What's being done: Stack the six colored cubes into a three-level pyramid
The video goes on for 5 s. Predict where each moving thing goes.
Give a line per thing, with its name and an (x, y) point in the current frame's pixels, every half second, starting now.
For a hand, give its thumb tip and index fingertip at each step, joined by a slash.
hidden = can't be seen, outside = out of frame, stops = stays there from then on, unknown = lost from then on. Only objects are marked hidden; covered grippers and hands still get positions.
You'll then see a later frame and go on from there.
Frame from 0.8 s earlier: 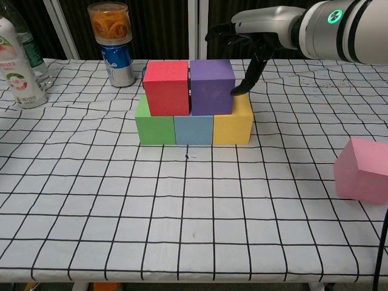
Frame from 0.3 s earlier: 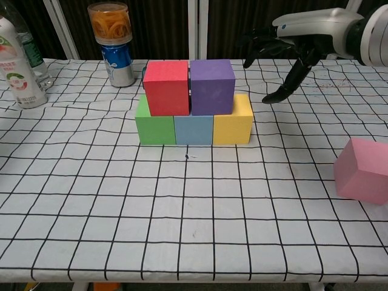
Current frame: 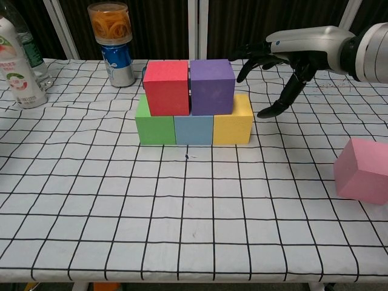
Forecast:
pink cube: (369, 172) (369, 172) (369, 172) (369, 172) (369, 172) (369, 172) (369, 172) (369, 172) (353, 104) (259, 51) (203, 37)
robot hand: (258, 115)/(230, 59) (253, 119)/(224, 63) (255, 118)/(226, 61) (261, 116)/(232, 58) (251, 119)/(222, 62) (350, 122)/(314, 50) (387, 159)/(378, 92) (384, 183)/(358, 111) (370, 113)/(334, 42) (270, 50)/(245, 12) (209, 34)/(195, 0)

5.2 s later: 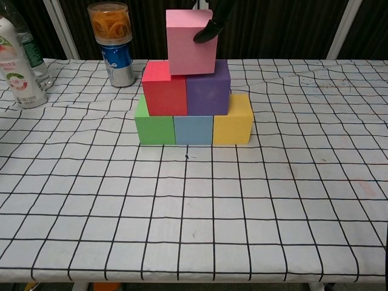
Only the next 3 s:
pink cube: (192, 42) (184, 46) stops
robot hand: (195, 39)/(185, 0) (187, 45)/(180, 6) (184, 45)/(179, 6) (184, 46)/(178, 7) (185, 48)/(179, 7) (186, 50)/(180, 5) (214, 32)/(206, 1)

